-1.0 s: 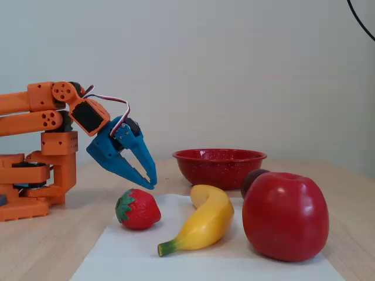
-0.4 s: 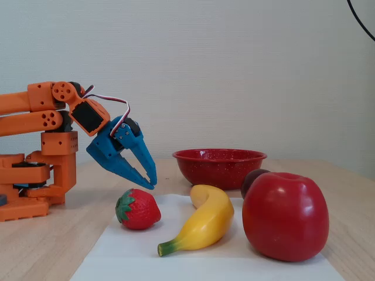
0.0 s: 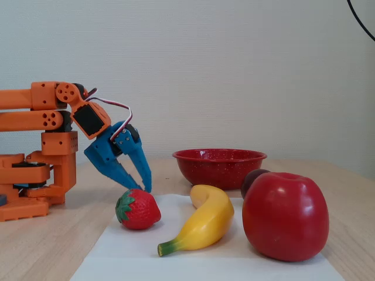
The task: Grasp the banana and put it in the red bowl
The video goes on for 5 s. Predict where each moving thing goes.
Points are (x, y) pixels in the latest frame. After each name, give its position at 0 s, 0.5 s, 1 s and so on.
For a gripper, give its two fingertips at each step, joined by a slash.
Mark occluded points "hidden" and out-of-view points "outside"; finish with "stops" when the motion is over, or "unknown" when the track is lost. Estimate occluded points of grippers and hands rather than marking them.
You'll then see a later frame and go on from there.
yellow banana: (205, 221) (205, 221) (205, 221) (205, 221) (205, 221) (205, 221) (205, 221) (205, 221) (174, 213) (186, 160) (209, 101)
blue robot gripper: (145, 194)/(149, 191) (143, 170)/(147, 166) (162, 150)/(168, 146) (178, 149)/(221, 142) (179, 176)/(261, 158) (184, 203)/(275, 181) (189, 220)/(278, 194) (197, 221)/(241, 217) (171, 213)/(205, 219) (179, 164)/(216, 169) (193, 109)/(231, 112)

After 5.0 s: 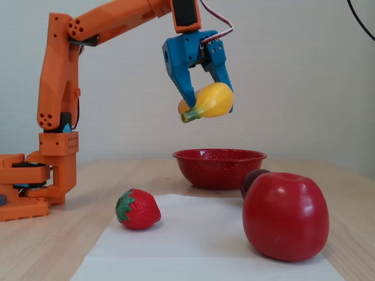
yellow banana: (209, 101) (201, 101) (193, 119) (202, 145) (208, 150) (216, 152) (213, 152) (212, 152) (215, 152) stops
blue robot gripper: (193, 109)/(231, 112) (194, 115)/(220, 100) (187, 129)/(209, 115) (194, 148)/(214, 134) (195, 133)/(203, 127) (193, 97)/(197, 93) (181, 97)/(184, 92) (173, 136)/(176, 131) (176, 153)/(178, 148) (163, 179)/(165, 175) (153, 188)/(155, 184)

